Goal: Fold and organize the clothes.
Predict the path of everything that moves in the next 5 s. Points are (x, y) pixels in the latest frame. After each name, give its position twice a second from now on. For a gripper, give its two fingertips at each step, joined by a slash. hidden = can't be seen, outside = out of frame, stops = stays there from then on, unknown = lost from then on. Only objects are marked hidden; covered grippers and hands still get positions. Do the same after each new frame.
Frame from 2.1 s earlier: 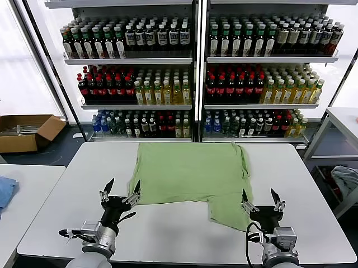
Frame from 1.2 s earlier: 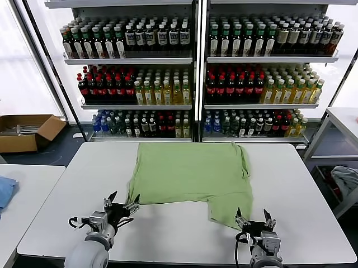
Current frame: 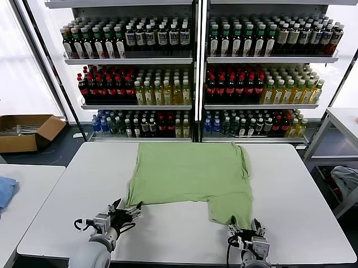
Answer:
light green polo shirt: (193, 176) (194, 177) (193, 177) (193, 174) (192, 170) (192, 165) stops
robot's left gripper: (123, 199)/(142, 202) (132, 203)/(139, 204) (133, 198)/(134, 199) (134, 180)/(135, 180) (139, 168)/(140, 168) (144, 163)/(145, 163) (136, 158)/(143, 158) (126, 162)/(144, 162) (125, 167)/(144, 168) (127, 167)/(146, 168) (127, 170)/(144, 172)
robot's right gripper: (253, 226)/(236, 223) (244, 225)/(241, 224) (243, 214)/(241, 214) (245, 183)/(243, 182) (237, 163)/(235, 163) (232, 156)/(231, 156) (235, 152)/(224, 151) (243, 154)/(224, 150) (255, 167)/(234, 164) (257, 175)/(237, 173) (253, 180)/(238, 178)

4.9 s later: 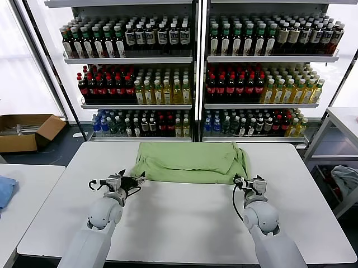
light green polo shirt: (191, 162) (192, 163) (191, 164) (190, 170) (192, 187) (193, 197) (193, 200) stops
robot's left gripper: (126, 169)/(145, 171) (132, 174)/(141, 175) (137, 178)/(138, 178) (131, 180)/(132, 181) (124, 208)/(126, 208) (123, 229)/(129, 230) (110, 201)/(132, 204) (119, 169)/(141, 174) (128, 157)/(146, 161) (130, 160)/(147, 164) (131, 164)/(148, 167)
robot's right gripper: (255, 179)/(237, 177) (248, 183)/(241, 182) (243, 187)/(241, 187) (245, 189)/(244, 189) (254, 215)/(252, 215) (264, 230)/(251, 230) (287, 195)/(259, 193) (262, 154)/(240, 158) (249, 140)/(230, 143) (239, 146)/(221, 148) (233, 152)/(216, 154)

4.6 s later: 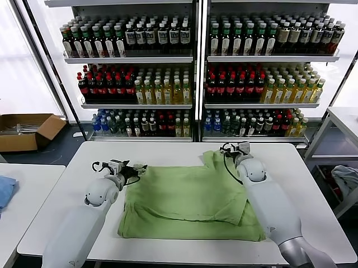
light green polo shirt: (193, 201) (192, 201) (190, 201) (189, 201) (189, 201) (188, 201) (189, 206) (192, 213) stops
robot's left gripper: (130, 161)/(147, 164) (131, 165)/(148, 168) (140, 170)/(146, 171) (143, 171)/(143, 172) (140, 163)/(141, 163) (136, 165)/(137, 165) (138, 175)/(140, 176) (141, 190)/(142, 191) (141, 198)/(142, 198) (134, 192)/(146, 196) (124, 194)/(146, 199)
robot's right gripper: (237, 148)/(220, 150) (231, 152)/(216, 154) (227, 160)/(221, 160) (226, 160)/(225, 161) (225, 149)/(223, 150) (232, 154)/(231, 154) (251, 169)/(249, 169) (255, 190)/(254, 190) (252, 201)/(250, 201) (262, 203)/(248, 203) (277, 187)/(252, 187)

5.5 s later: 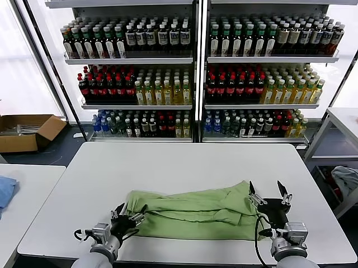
light green polo shirt: (195, 214) (197, 214) (181, 212) (104, 202) (103, 201) (118, 202) stops
robot's left gripper: (126, 203)/(146, 205) (133, 207)/(142, 207) (121, 200)/(122, 200) (37, 176)/(39, 176) (83, 176)/(85, 176) (130, 184)/(132, 185) (145, 193)/(152, 195) (155, 194)/(174, 195) (107, 173)/(128, 174) (88, 183)/(110, 183) (83, 192)/(104, 191)
robot's right gripper: (277, 183)/(250, 182) (279, 180)/(252, 179) (278, 176)/(251, 175) (274, 172)/(247, 172) (282, 174)/(254, 174) (285, 184)/(257, 183) (284, 187)/(255, 186) (281, 187)/(253, 185) (270, 182)/(243, 182) (263, 182)/(236, 182) (258, 184)/(231, 184)

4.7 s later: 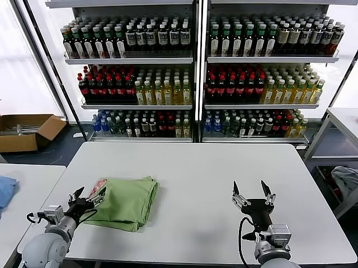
light green polo shirt: (119, 203) (120, 203) (122, 203) (108, 201) (72, 195) (72, 192) (116, 198) (142, 201) stops
robot's left gripper: (86, 186)/(107, 186) (85, 196)/(104, 194) (96, 197)/(103, 197) (96, 196)/(97, 196) (33, 174)/(35, 173) (58, 168)/(60, 168) (141, 185)/(143, 186) (165, 179)/(172, 182) (140, 173)/(160, 177) (102, 171)/(126, 173) (94, 174)/(118, 174)
robot's right gripper: (260, 183)/(234, 184) (256, 184)/(230, 184) (257, 184)/(230, 185) (257, 182)/(231, 183) (255, 179)/(229, 180) (263, 183)/(237, 183) (269, 189)/(242, 189) (261, 191)/(235, 191) (228, 194)/(206, 192) (190, 190)/(172, 189) (179, 195)/(169, 194)

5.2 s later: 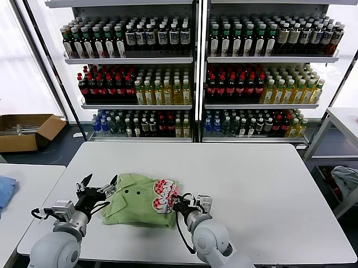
light green polo shirt: (142, 201) (144, 202) (178, 195) (188, 193) (198, 192) stops
robot's left gripper: (93, 174)/(117, 174) (94, 175)/(118, 176) (102, 175)/(125, 175) (108, 179)/(131, 179) (110, 181)/(133, 182) (114, 184)/(137, 185) (112, 184)/(135, 184) (105, 186)/(128, 184) (98, 184)/(123, 182) (92, 175)/(118, 173) (86, 171)/(112, 169)
robot's right gripper: (175, 198)/(171, 198) (176, 199)/(174, 199) (209, 190)/(208, 190) (232, 182)/(224, 183) (229, 194)/(208, 196) (228, 209)/(207, 209) (230, 188)/(208, 189) (209, 166)/(188, 170) (202, 176)/(183, 180) (217, 155)/(196, 159) (262, 167)/(238, 170)

